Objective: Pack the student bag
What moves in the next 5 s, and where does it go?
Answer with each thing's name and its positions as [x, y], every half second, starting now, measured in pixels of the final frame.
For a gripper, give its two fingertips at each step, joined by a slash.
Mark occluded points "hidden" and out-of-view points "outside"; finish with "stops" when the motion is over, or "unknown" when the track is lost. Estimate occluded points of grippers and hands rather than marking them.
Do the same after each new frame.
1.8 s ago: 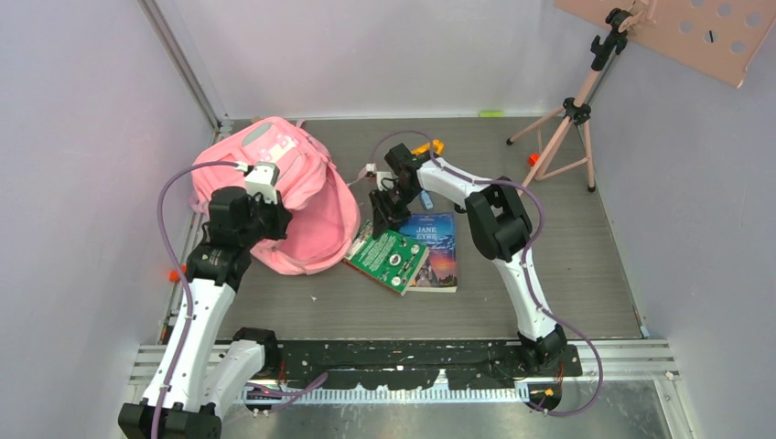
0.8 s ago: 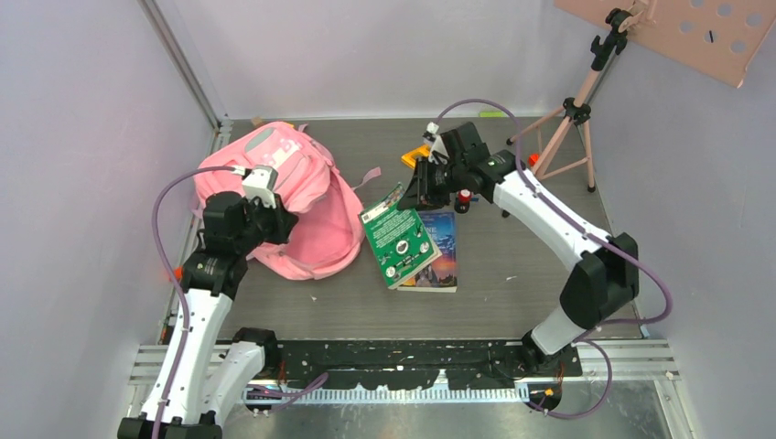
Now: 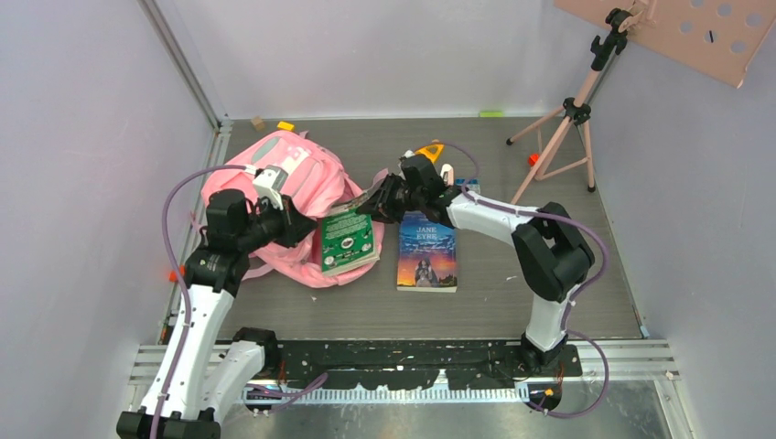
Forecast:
green book: [348, 239] [330, 224] [308, 220] hidden hidden hidden hidden hidden hidden hidden hidden
robot's left gripper: [316, 221]/[317, 222] [308, 223]/[309, 223] [308, 223]/[310, 223] [308, 222]/[310, 223] [307, 222]/[308, 222] [304, 220]/[305, 220] [292, 212]/[294, 212] stops
robot's right gripper: [359, 212]/[363, 215] [345, 193]/[348, 197] [325, 195]/[328, 198] [309, 184]/[312, 187] [304, 182]/[314, 189] [310, 199]/[331, 203] [344, 210]/[370, 209] [438, 228]/[470, 233] [442, 246]/[471, 254] [434, 247]/[455, 256] [437, 250]/[458, 258]

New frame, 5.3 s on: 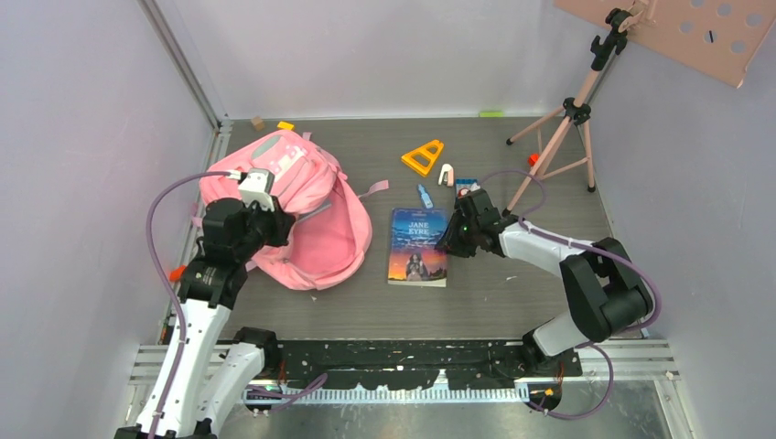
pink backpack: [287, 210] [288, 212] [290, 213] [289, 213] [289, 213] [289, 213] [289, 213] [289, 213] [287, 213] [281, 213] [269, 212]
blue Jane Eyre book: [418, 247] [413, 243] [412, 243] [412, 243] [412, 243] [412, 243] [412, 242] [411, 238] [403, 229] [384, 227] [358, 234]
robot's left gripper: [291, 215]/[292, 216] [298, 217]/[321, 223] [331, 216]/[362, 227] [369, 216]/[403, 231] [379, 229]/[411, 231] [380, 234]/[411, 233] [384, 241]/[414, 238] [387, 237]/[414, 231] [389, 226]/[417, 221] [381, 229]/[411, 228] [336, 256]/[370, 252]
robot's right gripper: [438, 248]/[445, 251] [439, 240]/[440, 240] [451, 236]/[453, 236] [436, 242]/[454, 250] [433, 240]/[451, 249] [434, 241]/[449, 249] [432, 241]/[438, 245] [435, 239]/[438, 241] [428, 234]/[431, 236] [390, 232]/[393, 234] [378, 236]/[381, 238]

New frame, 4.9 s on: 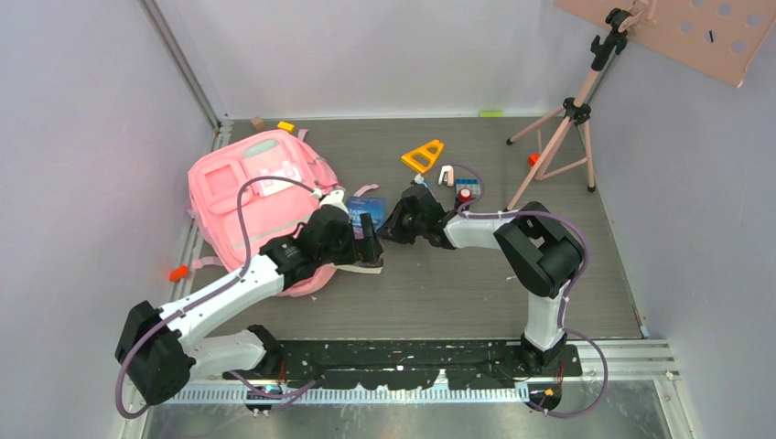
blue Jane Eyre book: [358, 234] [358, 234] [357, 234] [355, 233] [356, 231] [361, 230] [367, 229] [379, 239] [386, 257] [384, 271] [379, 278]
robot's left gripper: [346, 251]/[380, 247] [316, 261]/[350, 253] [327, 264]/[354, 254] [329, 262]/[345, 256] [333, 258]/[345, 253] [343, 252]/[352, 249] [346, 247]/[355, 244] [352, 235]/[360, 235] [357, 232]/[364, 235] [367, 244]/[371, 249] [369, 246]/[373, 252]
robot's right gripper: [378, 236]/[381, 238] [378, 236]/[381, 237] [377, 236]/[380, 238] [376, 236]/[379, 237] [376, 233]/[379, 235] [379, 233]/[383, 234] [382, 231]/[385, 232] [408, 227]/[430, 235] [410, 220]/[430, 217] [390, 253]/[402, 242] [385, 273]/[391, 265]

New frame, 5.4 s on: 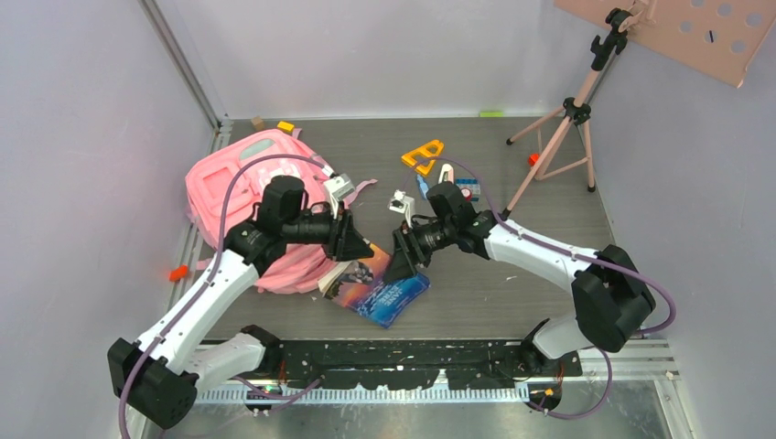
pink backpack: [269, 211] [269, 211] [269, 211] [269, 211] [269, 211] [271, 211] [280, 214] [289, 216] [300, 218] [307, 220] [309, 222]
blue Jane Eyre book: [375, 283] [379, 270] [442, 223] [463, 218] [465, 217] [463, 217] [439, 222] [414, 226] [401, 223] [385, 234] [363, 242]
robot's left gripper: [370, 246]/[374, 251] [355, 221]/[371, 237] [310, 227]/[337, 245] [299, 246]/[318, 261] [300, 253]/[318, 267] [297, 246]/[309, 257] [302, 226]/[304, 227] [326, 217]/[329, 219] [347, 217]/[349, 219] stops
robot's right gripper: [384, 280]/[391, 270] [383, 267]/[386, 263] [449, 220]/[458, 220] [467, 215]/[476, 216] [470, 214]/[479, 215] [471, 213]/[481, 214] [466, 214]/[475, 215] [423, 221]/[430, 224] [414, 212]/[418, 218] [395, 229]/[399, 236] [366, 236]/[372, 242]

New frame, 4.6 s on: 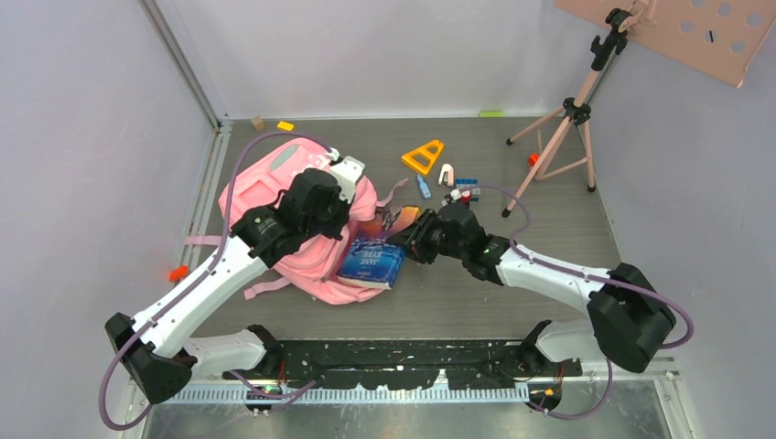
blue Jane Eyre book: [377, 249] [357, 239] [339, 234] [328, 231] hidden hidden hidden hidden hidden hidden hidden
robot's left gripper: [345, 216]/[348, 217] [341, 213]/[343, 215] [340, 213]/[342, 214] [341, 216]/[343, 217] [343, 216]/[346, 217] [343, 215]/[346, 216] [344, 217]/[347, 218] [377, 220]/[379, 220] [366, 213]/[395, 218] [300, 246]/[332, 235] [303, 274]/[327, 255]
robot's right gripper: [388, 241]/[394, 247] [359, 230]/[364, 235] [340, 221]/[344, 224] [340, 223]/[345, 228] [330, 208]/[334, 212] [327, 206]/[333, 211] [352, 217]/[366, 224] [399, 225]/[419, 230] [409, 245]/[428, 246] [388, 248]/[407, 249] [378, 244]/[383, 245]

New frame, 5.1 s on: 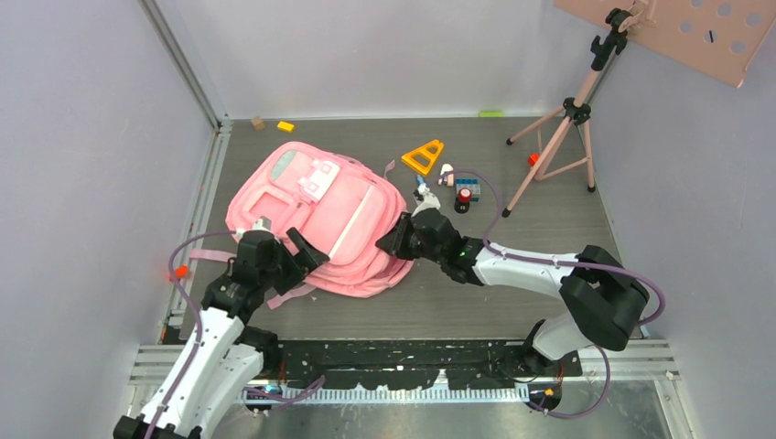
pink backpack: [320, 219] [320, 218] [320, 218] [321, 218] [322, 215] [324, 208] stops
robot's left gripper: [303, 276]/[326, 256] [307, 287]/[324, 267] [314, 275]/[324, 260] [323, 259]/[324, 258] [323, 254]/[324, 252] [325, 238]/[326, 237] [326, 238]/[327, 236] [326, 236]/[327, 234] [326, 235]/[327, 233] [322, 235]/[323, 233] [316, 240]/[318, 238]
robot's right gripper: [378, 243]/[381, 244] [376, 235]/[376, 235] [376, 235]/[377, 235] [380, 232]/[387, 234] [383, 244]/[399, 246] [356, 270]/[370, 268] [366, 264]/[377, 262] [359, 261]/[373, 259] [367, 255]/[370, 255] [373, 255]/[373, 255] [379, 258]/[379, 258]

